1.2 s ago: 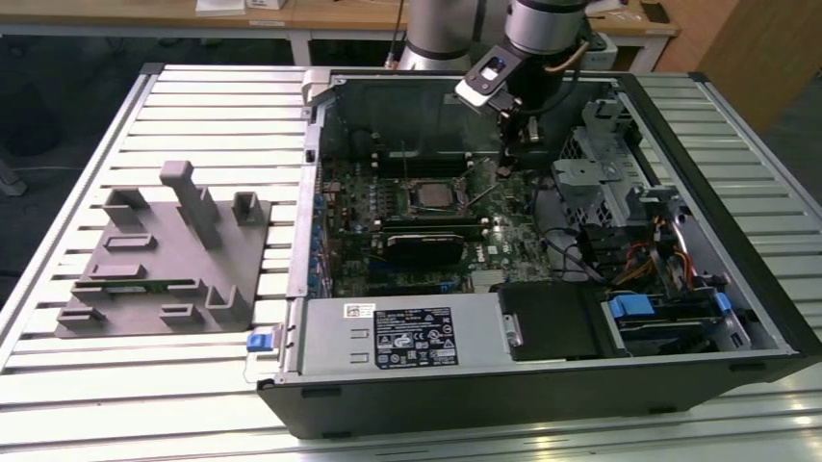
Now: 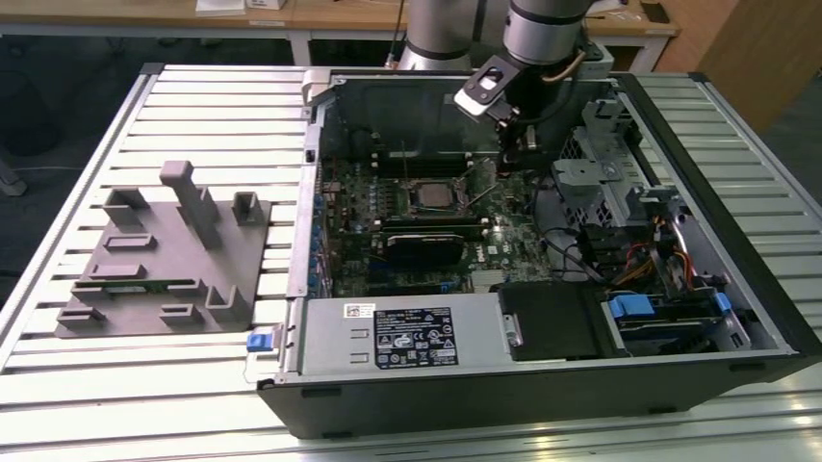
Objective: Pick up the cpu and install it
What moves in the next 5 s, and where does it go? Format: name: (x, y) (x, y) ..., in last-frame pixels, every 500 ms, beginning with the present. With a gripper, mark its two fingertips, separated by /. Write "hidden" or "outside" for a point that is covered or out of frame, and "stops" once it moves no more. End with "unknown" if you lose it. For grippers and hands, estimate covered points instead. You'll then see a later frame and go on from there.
metal CPU socket retention plate: (479, 186) (478, 185) (478, 185) (477, 184) (477, 184) (475, 182) (472, 181) (469, 180) stops
black robot gripper: (505, 173)/(505, 169) (503, 174)/(503, 170) (501, 174)/(501, 170) (499, 174)/(499, 170) (497, 174)/(497, 171) (494, 175)/(494, 171) (491, 175)/(491, 171) (487, 175)/(487, 171) (484, 175)/(484, 171) stops

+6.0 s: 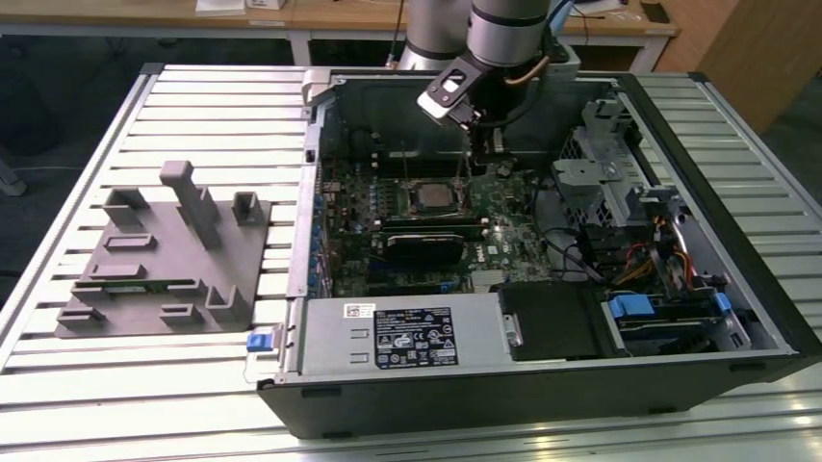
metal CPU socket retention plate: (462, 178) (459, 178) (448, 183) (438, 192) stops
black robot gripper: (478, 176)/(478, 172) (475, 176)/(475, 172) (472, 176)/(472, 172) (468, 176)/(468, 172) (462, 176)/(462, 173) (455, 177)/(455, 173) (448, 178)/(448, 174) (442, 179)/(442, 175) (435, 181)/(435, 177) (433, 185)/(433, 181) (431, 189)/(431, 185)

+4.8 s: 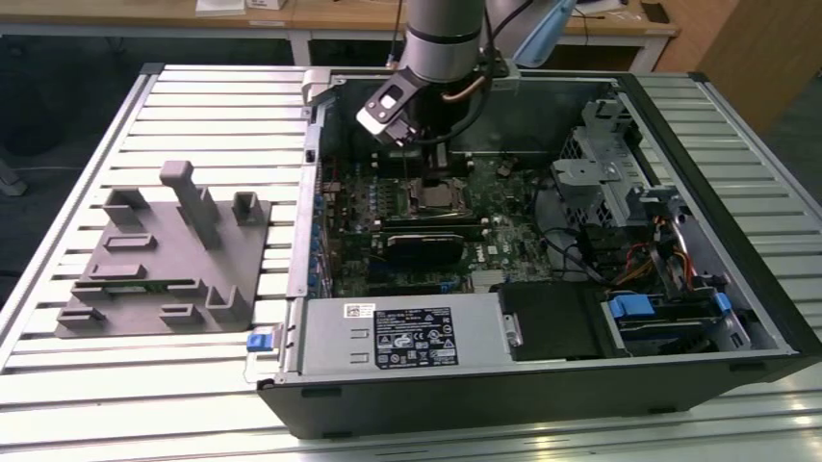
black robot gripper: (432, 187)/(432, 184) (429, 191)/(429, 187) (425, 194)/(425, 190) (423, 197)/(423, 193) (423, 200)/(423, 196) (423, 203)/(423, 199) (423, 201)/(423, 197) (423, 199)/(423, 195) (425, 198)/(425, 194) (430, 198)/(430, 194) (435, 198)/(435, 194)

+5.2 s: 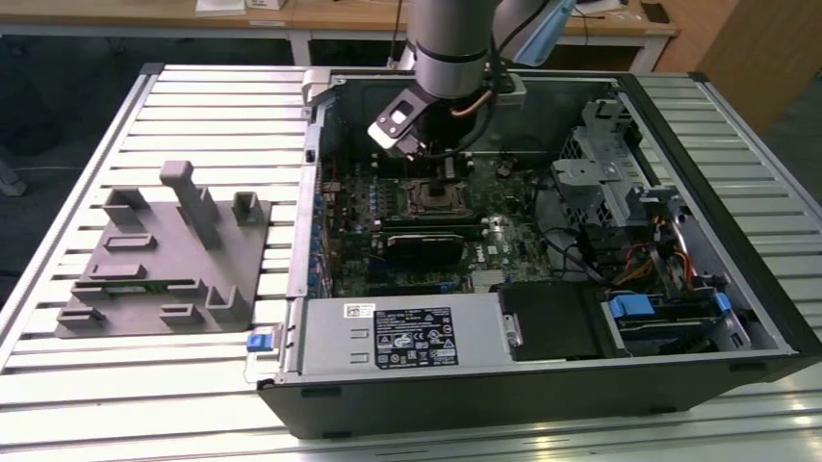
black robot gripper: (437, 198)/(437, 194) (438, 198)/(438, 194) (439, 197)/(439, 193) (439, 194)/(439, 190) (439, 191)/(439, 187) (440, 188)/(440, 184) (441, 182)/(441, 178) (443, 173)/(443, 169) (445, 164)/(445, 160) stops

